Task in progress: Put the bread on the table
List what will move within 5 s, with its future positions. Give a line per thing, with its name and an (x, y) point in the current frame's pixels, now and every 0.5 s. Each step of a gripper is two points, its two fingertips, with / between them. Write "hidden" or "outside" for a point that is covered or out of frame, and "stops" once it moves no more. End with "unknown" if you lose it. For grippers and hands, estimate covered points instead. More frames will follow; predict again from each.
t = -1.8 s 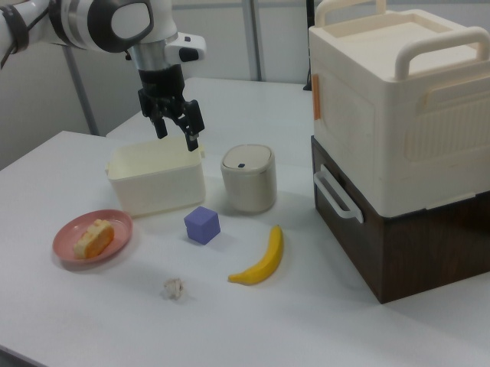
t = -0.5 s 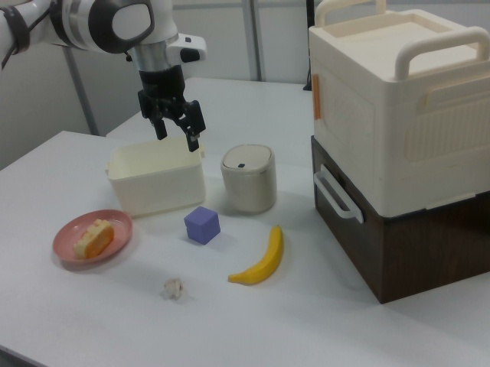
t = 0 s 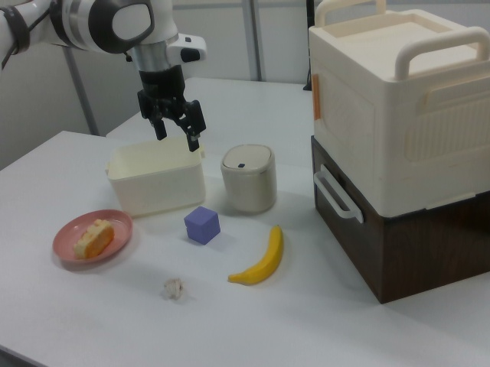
piece of bread: (94, 239) (94, 239) (94, 239) (94, 239) (94, 239) (94, 239) (94, 239) (94, 239) (99, 238) (105, 236) (119, 235)
gripper: (194, 149)/(165, 140) (195, 149)/(164, 140) (195, 149)/(164, 140) (195, 151)/(163, 142) (178, 172)/(151, 164) (137, 194)/(109, 188) (109, 206)/(83, 199) (103, 225)/(80, 222) (110, 241)/(89, 240) (104, 243)/(99, 243) (101, 226)/(97, 227)

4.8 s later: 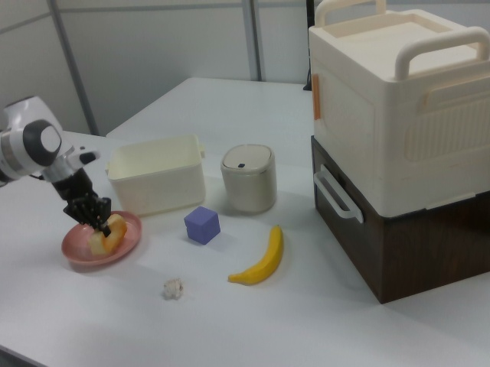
piece of bread: (108, 236) (135, 234) (158, 232) (162, 232) (165, 233) (158, 236) (152, 240) stops
gripper: (107, 235)/(104, 236) (114, 215)/(110, 216) (164, 237)/(161, 238) (166, 243)/(163, 244) (165, 231)/(162, 232) (165, 229)/(143, 234) (183, 207)/(154, 211) (199, 181)/(167, 180) (207, 153)/(175, 144) (206, 144)/(179, 132) (206, 138)/(179, 126)

